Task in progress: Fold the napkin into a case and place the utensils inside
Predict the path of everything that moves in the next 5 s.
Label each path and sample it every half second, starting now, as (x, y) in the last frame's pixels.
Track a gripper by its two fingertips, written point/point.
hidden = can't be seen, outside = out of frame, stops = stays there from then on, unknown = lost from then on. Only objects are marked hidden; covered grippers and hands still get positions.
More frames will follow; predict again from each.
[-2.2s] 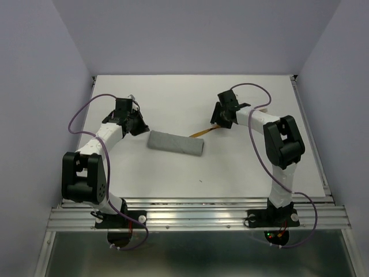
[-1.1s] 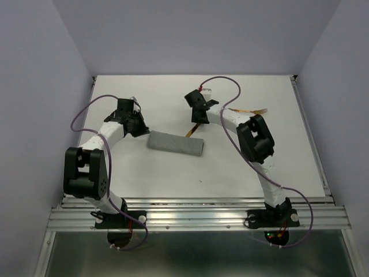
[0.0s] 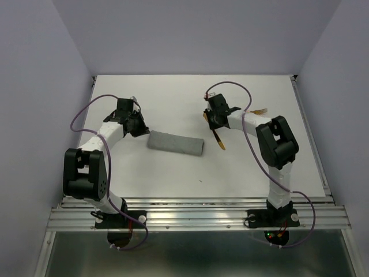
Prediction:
gold knife: (214, 132) (224, 148) (224, 148) (224, 146) (216, 144) (203, 145) (198, 149) (193, 150) (190, 153) (186, 153) (183, 154)
robot's left gripper: (149, 132)/(149, 132) (149, 133)/(149, 133) (150, 133)/(150, 133) (147, 138)/(147, 138) (146, 139)/(146, 139) (147, 139)/(147, 139) (149, 136)/(149, 136) (150, 134)/(150, 134) stops
robot's right gripper: (212, 127)/(213, 127) (220, 145)/(228, 143) (222, 144)/(223, 144) (223, 146)/(224, 146) (218, 136)/(219, 136) (201, 141)/(201, 140) (194, 144)/(194, 144) (189, 148)/(189, 147) (187, 153)/(187, 152) (182, 152)/(183, 151) (176, 154)/(176, 153)

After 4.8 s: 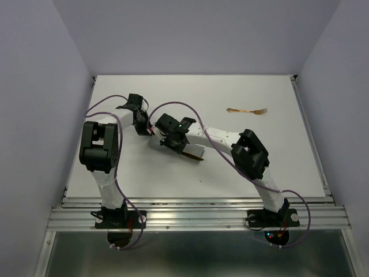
robot's right gripper: (177, 152)/(178, 151) (175, 153)/(175, 152) (176, 155)/(178, 152) (177, 154)/(180, 149) (184, 159)/(187, 154) (185, 160)/(187, 158) (185, 160)/(187, 157) (182, 157)/(183, 154) (180, 157)/(182, 154) (178, 159)/(180, 154) (183, 146)/(189, 139)

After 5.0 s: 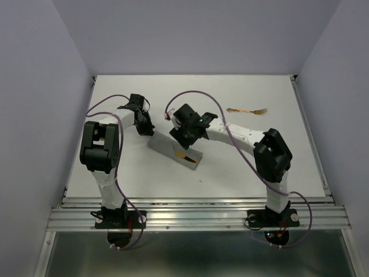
gold fork: (247, 111) (247, 111) (247, 111) (247, 119) (245, 127) (244, 136) (245, 148) (245, 150) (244, 151) (240, 150) (240, 150)
robot's left gripper: (154, 134)/(154, 134) (148, 131)/(148, 131) (144, 121)/(144, 121) (145, 123)/(145, 123) (153, 123)/(153, 123) (155, 125)/(155, 125) (156, 125)/(156, 125) (157, 125)/(157, 125) (158, 126)/(158, 126) (158, 126)/(158, 126) (149, 126)/(149, 126)
robot's right gripper: (183, 146)/(189, 139) (230, 104)/(245, 106) (238, 100)/(252, 104) (234, 113)/(246, 118) (233, 121)/(246, 127) (227, 132)/(242, 136) (229, 144)/(246, 147) (231, 150)/(247, 151) (234, 148)/(239, 148) (227, 141)/(236, 142) (234, 147)/(240, 147)

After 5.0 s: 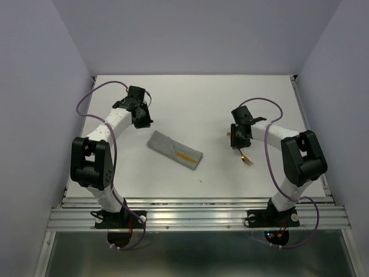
gold fork: (240, 150) (238, 150) (220, 153) (205, 154) (198, 155) (194, 155) (189, 153) (182, 151) (179, 148) stops
robot's left gripper: (149, 126)/(149, 126) (150, 126)/(150, 126) (144, 129)/(144, 129) (143, 134)/(143, 134) (146, 136)/(146, 136) (149, 137)/(149, 137) (150, 138)/(150, 138) stops
robot's right gripper: (234, 147)/(240, 147) (238, 150)/(238, 150) (220, 155)/(220, 155) (205, 152)/(205, 152) (194, 153)/(194, 153) (193, 154)/(193, 154) (187, 151)/(187, 151) (180, 149)/(180, 149) (176, 147)/(176, 147) stops

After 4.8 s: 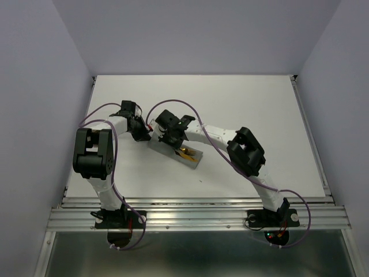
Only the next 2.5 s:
robot's left gripper: (151, 139)/(151, 139) (151, 139)/(151, 139) (151, 139)/(151, 139) (151, 139)/(151, 139) (140, 125)/(140, 125) (131, 119)/(131, 119)
robot's right gripper: (175, 146)/(175, 146) (175, 146)/(176, 144) (179, 146)/(182, 140) (188, 132)/(203, 121) (242, 114)/(260, 121) (252, 115)/(269, 126)

